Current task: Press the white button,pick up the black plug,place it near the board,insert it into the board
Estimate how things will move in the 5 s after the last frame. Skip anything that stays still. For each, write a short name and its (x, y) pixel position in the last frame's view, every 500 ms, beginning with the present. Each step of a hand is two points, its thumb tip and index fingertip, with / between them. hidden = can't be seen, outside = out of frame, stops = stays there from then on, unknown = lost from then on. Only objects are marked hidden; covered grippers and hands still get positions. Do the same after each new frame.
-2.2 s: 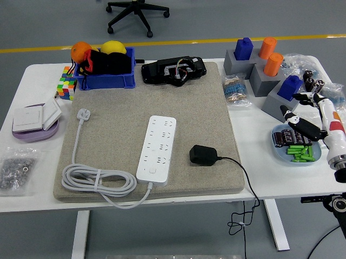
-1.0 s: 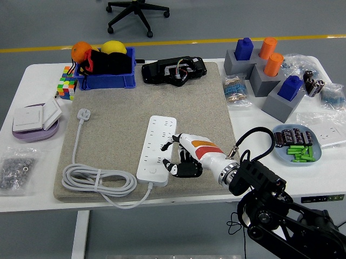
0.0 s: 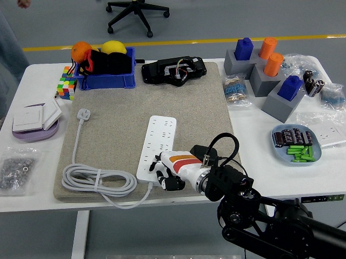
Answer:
white and black robot hand: (158, 172)/(150, 170) (160, 171)/(152, 171) (161, 169)/(153, 170) (159, 155)/(151, 155) (169, 140)/(162, 131) (188, 163)/(191, 131) (194, 163)/(195, 136) (198, 163)/(196, 143) (198, 163)/(195, 145) stops
human hand on the right: (19, 5)/(25, 8) (98, 20)/(107, 20) (134, 94)/(165, 97) (144, 125)/(178, 127) stops
human hand on the left: outside outside outside (11, 36)/(9, 43) (23, 72)/(18, 81) (21, 72)/(14, 84) stops

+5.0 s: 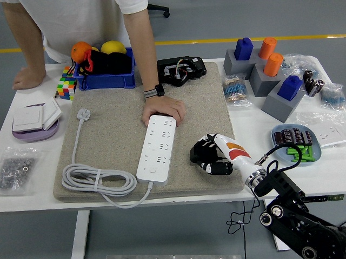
black plug adapter: (203, 155) (203, 154) (201, 151) (194, 147) (175, 146) (164, 150) (165, 153) stops
white and black robot hand: (198, 163)/(195, 147) (197, 163)/(197, 148) (196, 159)/(195, 144) (190, 156)/(189, 140) (173, 156)/(170, 138) (162, 160)/(158, 142) (162, 163)/(159, 145) stops

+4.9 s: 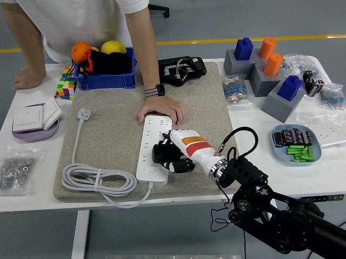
white and black robot hand: (162, 163)/(159, 145) (162, 163)/(159, 145) (162, 165)/(159, 147) (161, 167)/(158, 148) (161, 166)/(157, 147) (152, 170)/(146, 140) (162, 149)/(167, 108) (220, 109)/(237, 75) (281, 97)/(304, 75) (304, 96)/(328, 79) (309, 96)/(332, 82)
human hand on the left: (21, 72)/(14, 84) (21, 72)/(14, 84) (21, 72)/(14, 84) (21, 72)/(14, 84) (21, 72)/(14, 84) (21, 72)/(14, 84) (21, 70)/(14, 80) (21, 66)/(15, 73) outside outside outside

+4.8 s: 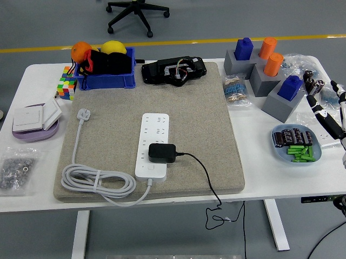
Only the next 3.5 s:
white and black robot hand: (308, 97)/(331, 81) (310, 96)/(334, 83) (317, 93)/(339, 81) (322, 90)/(345, 77) (331, 85)/(345, 74) (332, 86)/(345, 76) (334, 87)/(344, 82) (329, 87)/(338, 89)

